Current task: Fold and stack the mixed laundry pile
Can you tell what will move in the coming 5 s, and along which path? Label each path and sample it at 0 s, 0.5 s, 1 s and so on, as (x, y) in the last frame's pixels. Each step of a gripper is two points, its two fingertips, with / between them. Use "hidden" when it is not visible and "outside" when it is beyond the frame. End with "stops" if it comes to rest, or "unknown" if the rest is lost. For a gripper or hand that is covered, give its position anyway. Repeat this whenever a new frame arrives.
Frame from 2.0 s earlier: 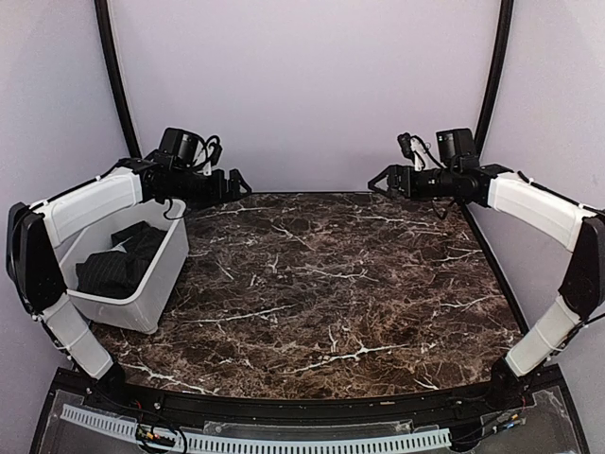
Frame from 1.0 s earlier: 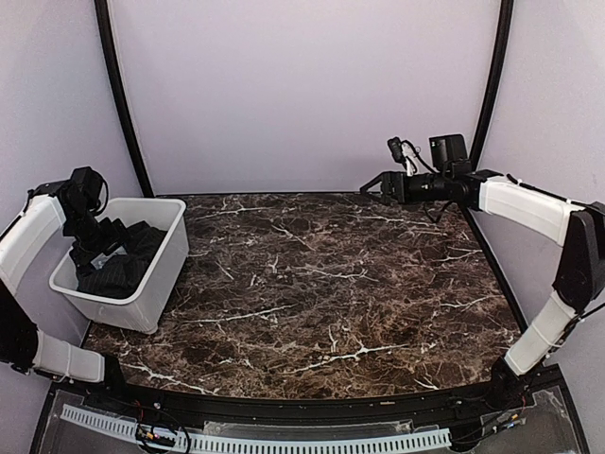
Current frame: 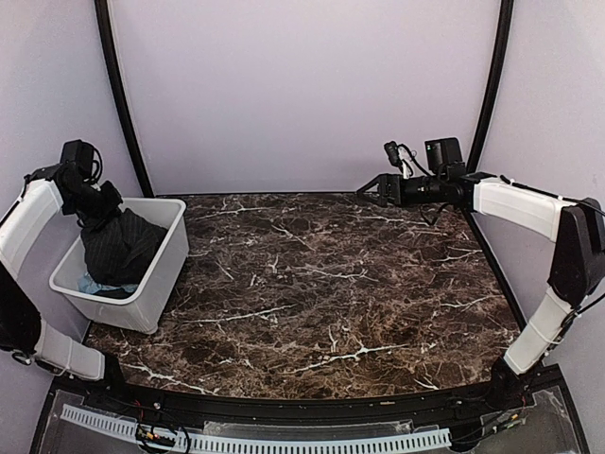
dark pinstriped shirt: (120, 249) (122, 192) (172, 139) (290, 129) (303, 187) (316, 246) (321, 271) (321, 271) (326, 265) (335, 260) (336, 268)
left gripper: (117, 210)/(110, 215) (117, 130)/(114, 134) (189, 45)/(187, 50) (296, 54)/(295, 60) (295, 135)/(293, 148) (294, 216)/(291, 235) (303, 275)/(294, 295) (302, 303)/(293, 314) (271, 264)/(267, 268) (249, 222)/(247, 225) (275, 231)/(273, 234)
right gripper: (355, 192)/(361, 198) (358, 184)/(362, 190) (370, 172)/(371, 176) (390, 160)/(391, 164) (385, 189)/(390, 195) (381, 219)/(388, 226) (369, 251)/(378, 261) (357, 274)/(366, 284) (380, 258)/(384, 262) (401, 226)/(403, 229) (370, 235)/(372, 239)

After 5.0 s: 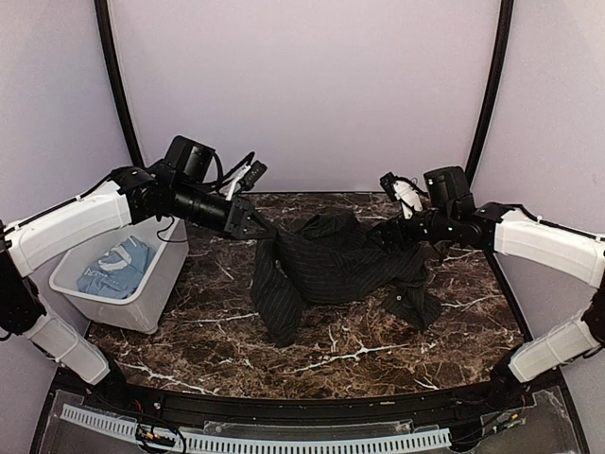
dark pinstriped shirt: (337, 269) (333, 293) (333, 293) (333, 293) (327, 288) (308, 277) (301, 301) (296, 305) (295, 305) (296, 309) (299, 319)
left gripper: (277, 232)/(275, 236) (284, 281)/(277, 288) (305, 235)/(295, 244) (308, 235)/(298, 244) (289, 228)/(286, 232) (259, 204)/(256, 209) (261, 271)/(256, 275) (248, 274)/(241, 280) (246, 276)/(238, 282) (247, 282)/(239, 287) (249, 295)/(238, 302)
right gripper: (367, 236)/(370, 240) (403, 220)/(409, 230) (407, 230)/(415, 238) (402, 239)/(413, 246) (415, 219)/(419, 222) (419, 178)/(421, 182) (390, 213)/(395, 217) (365, 222)/(375, 227) (355, 230)/(365, 234) (356, 243)/(366, 247) (370, 265)/(379, 271)

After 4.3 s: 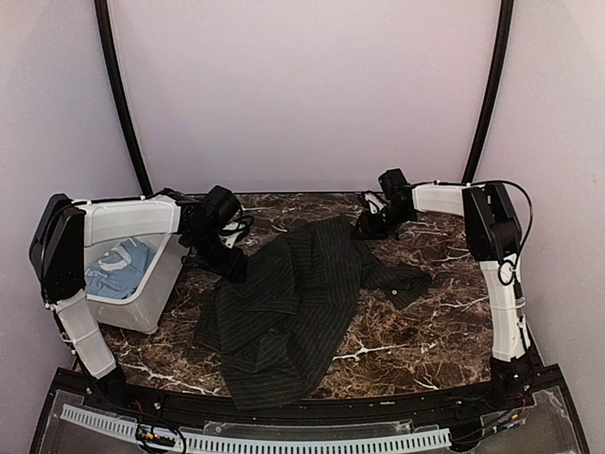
dark pinstriped shirt: (295, 305) (298, 316) (300, 326) (302, 334) (302, 334) (302, 334) (306, 330) (310, 323) (309, 320) (303, 329) (298, 340)
left gripper: (247, 277)/(239, 283) (248, 291)/(238, 297) (249, 305)/(238, 311) (256, 307)/(242, 313) (287, 261)/(271, 267) (326, 277)/(310, 283) (346, 295)/(328, 301) (351, 310)/(330, 316) (313, 276)/(298, 285) (288, 258)/(275, 266) (315, 262)/(300, 270)
right gripper: (352, 236)/(361, 239) (366, 258)/(375, 263) (380, 280)/(389, 288) (392, 291)/(401, 299) (395, 251)/(408, 255) (400, 262)/(407, 265) (402, 226)/(405, 229) (400, 166)/(402, 170) (375, 160)/(377, 164) (352, 241)/(358, 246) (356, 276)/(365, 283)

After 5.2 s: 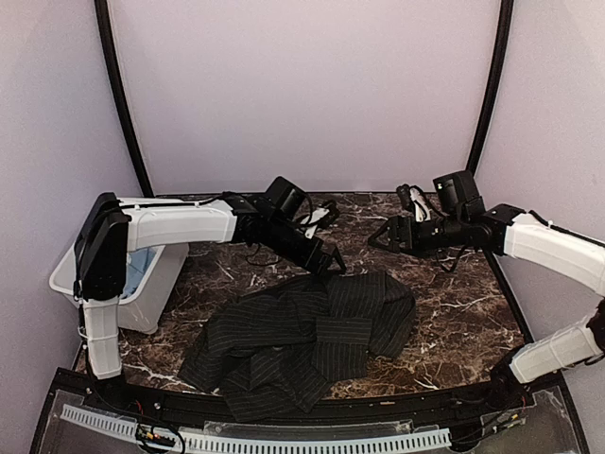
dark pinstriped shirt: (298, 340) (298, 340) (298, 340) (308, 328) (345, 288) (348, 286) (348, 286) (344, 262) (354, 228) (368, 207) (350, 255)
left gripper: (346, 270)/(328, 277) (346, 277)/(328, 283) (345, 284)/(327, 289) (333, 272)/(317, 277) (285, 231)/(275, 237) (272, 256)/(263, 261) (286, 270)/(279, 273) (253, 185)/(250, 190) (226, 139)/(224, 144) (177, 95)/(177, 100) (208, 141)/(207, 145)
right gripper: (368, 241)/(377, 248) (372, 251)/(379, 256) (376, 260)/(381, 264) (387, 246)/(390, 249) (421, 189)/(423, 193) (420, 192)/(421, 196) (424, 193)/(426, 197) (440, 164)/(441, 169) (478, 114)/(478, 118) (558, 78)/(556, 83) (490, 130)/(490, 135)

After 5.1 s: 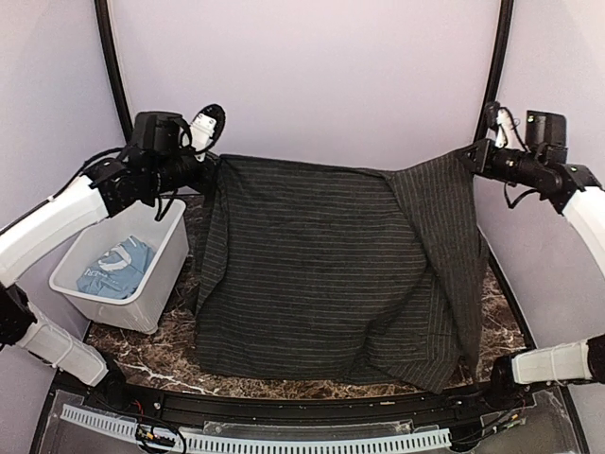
dark pinstriped shirt: (338, 270) (339, 275) (340, 280) (340, 282) (338, 281) stops
left gripper: (221, 161)/(219, 166) (241, 187)/(235, 194) (260, 213)/(251, 222) (267, 241)/(256, 249) (252, 258)/(238, 262) (240, 258)/(224, 258) (239, 252)/(222, 252) (238, 246)/(220, 246) (237, 240)/(218, 240) stops
right gripper: (458, 152)/(459, 157) (442, 171)/(447, 178) (425, 189)/(434, 198) (424, 229)/(437, 242) (425, 255)/(441, 272) (424, 260)/(442, 278) (429, 264)/(447, 281) (433, 268)/(451, 285) (437, 271)/(456, 288) (442, 277)/(460, 293) (443, 300)/(458, 310)

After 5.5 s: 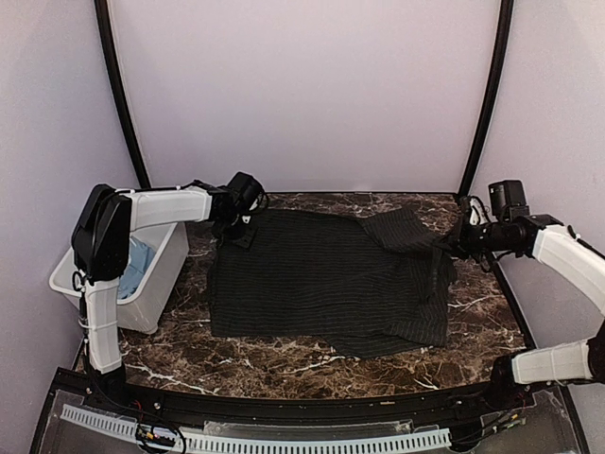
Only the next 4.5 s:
left gripper: (248, 248)/(227, 243) (249, 249)/(229, 244) (251, 249)/(230, 245) (252, 250)/(232, 246) (254, 251)/(234, 247) (255, 252)/(236, 249) (257, 253)/(238, 250) stops
right gripper: (436, 244)/(439, 248) (430, 252)/(435, 256) (425, 259)/(431, 263) (419, 267)/(427, 271) (414, 275)/(423, 279) (408, 282)/(419, 287) (403, 290)/(415, 295) (398, 299)/(411, 303) (396, 318)/(407, 319) (408, 303)/(414, 304)

